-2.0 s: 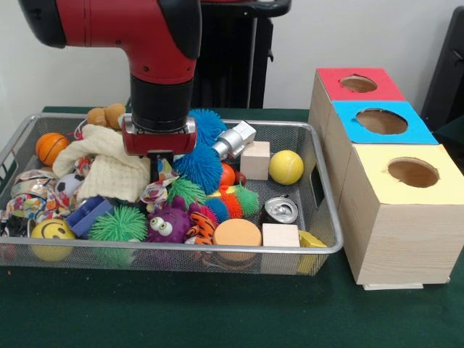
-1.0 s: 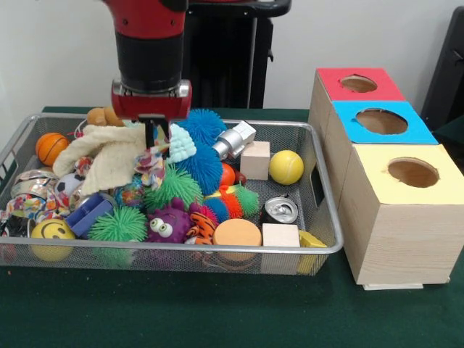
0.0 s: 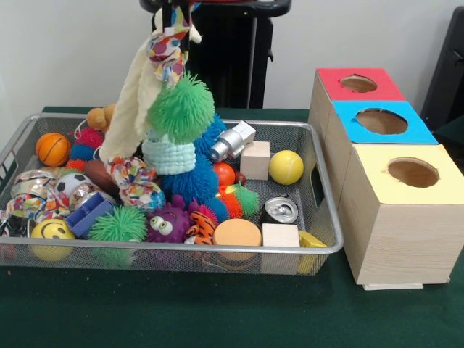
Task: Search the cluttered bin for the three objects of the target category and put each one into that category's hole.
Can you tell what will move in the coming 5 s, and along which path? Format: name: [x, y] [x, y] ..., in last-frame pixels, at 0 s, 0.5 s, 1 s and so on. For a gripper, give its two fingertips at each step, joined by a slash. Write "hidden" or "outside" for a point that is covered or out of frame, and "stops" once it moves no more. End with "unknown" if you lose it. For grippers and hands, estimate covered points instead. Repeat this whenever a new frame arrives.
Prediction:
polka-dot crumpled paper: [170, 45] [181, 45] [214, 110] [237, 117] [243, 115] [261, 106] [276, 112] stops
cream knitted cloth: [139, 91] [149, 93] [153, 131] [154, 138] stops
green spiky ball: [181, 109] [207, 94] [225, 166] [253, 177] [259, 178] stops
light blue knitted cloth: [168, 151] [165, 161] [162, 165] hidden hidden hidden hidden hidden hidden hidden hidden
gripper: [172, 50]/[172, 50] [184, 51]/[184, 51] [196, 93]/[177, 92] [196, 95]/[168, 94] [202, 89]/[175, 88] [250, 64]/[224, 63] [270, 55]/[245, 54] [266, 85]/[242, 85] [264, 94]/[241, 94] [267, 86]/[243, 85] [264, 85]/[239, 83]

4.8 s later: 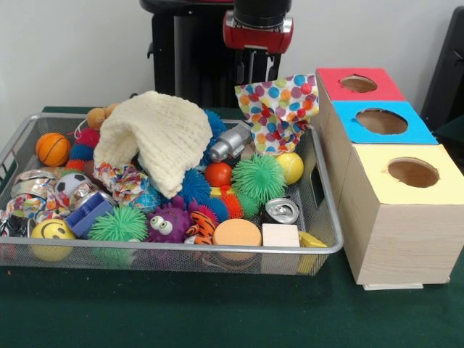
polka-dot crumpled paper: [278, 112] [278, 112] [278, 112] [279, 112] [279, 124] [282, 131] [285, 132] [302, 81] [341, 46] [381, 37] [391, 52]
gripper: [265, 84]/[241, 82] [264, 87]/[240, 84] [265, 93]/[242, 91] [268, 97]/[245, 97] [270, 112]/[247, 114] [264, 127]/[263, 127] [273, 125]/[273, 125] [291, 83]/[291, 83] [320, 23]/[320, 23] [366, 19]/[366, 19] [386, 34]/[386, 34]

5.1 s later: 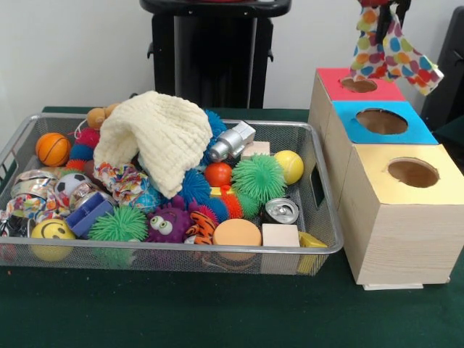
polka-dot crumpled paper: [392, 55] [382, 94] [418, 126] [432, 148] [429, 170] [415, 171] [426, 172] stops
gripper: [384, 43]/[384, 43] [374, 78]/[374, 78] [408, 119]/[408, 119] [441, 154]/[441, 154] [394, 180]/[394, 180] [384, 180]/[384, 180] [396, 182]/[396, 182] stops

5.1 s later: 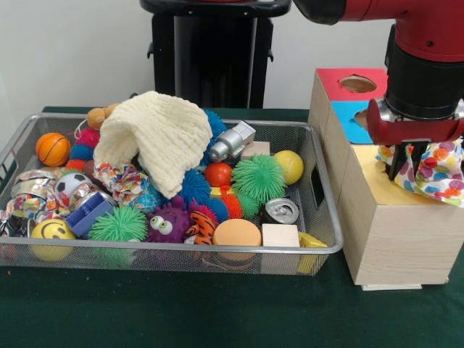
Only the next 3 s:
gripper: [397, 182]/[397, 182] [395, 180]/[395, 180] [393, 177]/[393, 177] [394, 178]/[394, 178] [399, 181]/[399, 181] [423, 188]/[398, 188] [416, 195]/[392, 195]

